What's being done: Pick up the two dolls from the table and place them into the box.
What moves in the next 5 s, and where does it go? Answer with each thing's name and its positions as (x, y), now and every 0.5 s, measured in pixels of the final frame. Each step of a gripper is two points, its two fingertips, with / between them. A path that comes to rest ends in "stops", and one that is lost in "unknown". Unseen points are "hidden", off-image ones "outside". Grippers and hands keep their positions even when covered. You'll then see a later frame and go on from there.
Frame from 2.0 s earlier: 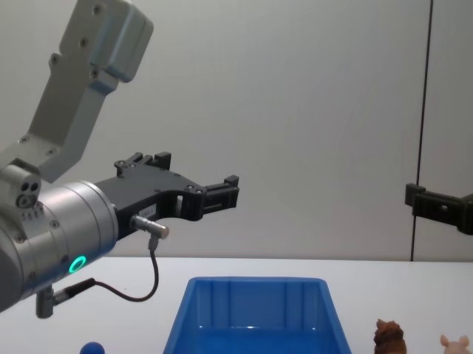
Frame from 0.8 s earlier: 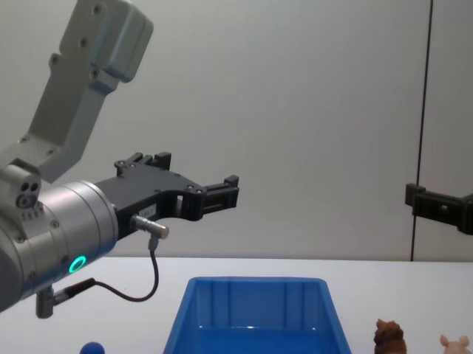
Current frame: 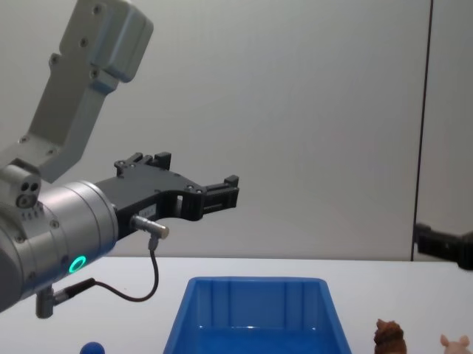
pink pig figurine: (457, 349) (457, 349) (457, 349) (457, 349) (457, 349) (455, 349) (457, 313) (418, 259) (340, 264) hidden hidden
robot's right gripper: (416, 238)/outside (441, 289)/outside (455, 331)/outside outside outside outside (452, 334)/outside (408, 275)/(434, 268) (326, 279)/(350, 271) (271, 295)/(309, 281) (276, 287)/(337, 267)

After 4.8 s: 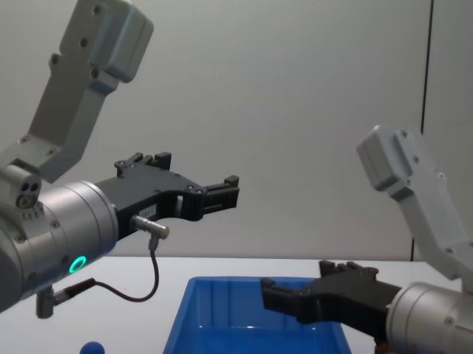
brown lion figurine: (390, 344) (390, 344) (390, 344) (390, 344) (390, 344) (389, 336) (386, 316) (358, 262) (302, 290) (282, 335) (276, 350)
robot's right gripper: (265, 294)/(319, 275) (306, 283)/(369, 263) (354, 307)/(420, 288) (372, 347)/(439, 327) outside outside (387, 345)/(407, 339) (358, 275)/(378, 269) (300, 269)/(320, 263) (262, 279)/(308, 263) (286, 254)/(348, 234)

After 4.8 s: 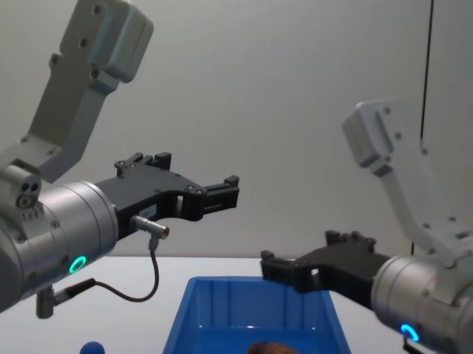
blue rounded toy: (92, 350) (92, 350) (92, 350) (92, 350) (92, 350) hidden hidden hidden hidden (96, 350) (110, 319)
robot's left gripper: (165, 161)/(228, 183) (165, 161)/(228, 183) (165, 162)/(228, 184) (142, 174)/(206, 194) (99, 214)/(163, 232) (66, 267)/(131, 284) (53, 316)/(117, 331) (56, 332)/(118, 348) (66, 344)/outside (85, 351)/outside (95, 339)/(109, 342)
robot's right gripper: (266, 265)/(327, 243) (332, 252)/(397, 233) (382, 261)/(450, 245) (397, 264)/(467, 249) (402, 265)/(472, 250) stops

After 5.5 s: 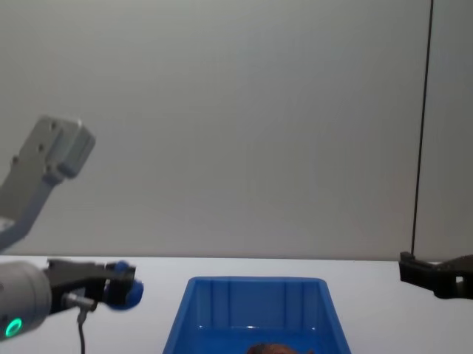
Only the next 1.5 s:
blue rounded toy: (123, 288) (169, 251) (207, 262) (232, 343)
robot's left gripper: (118, 271)/(127, 273) (158, 225)/(163, 226) (208, 213)/(221, 216) (223, 209)/(259, 220)

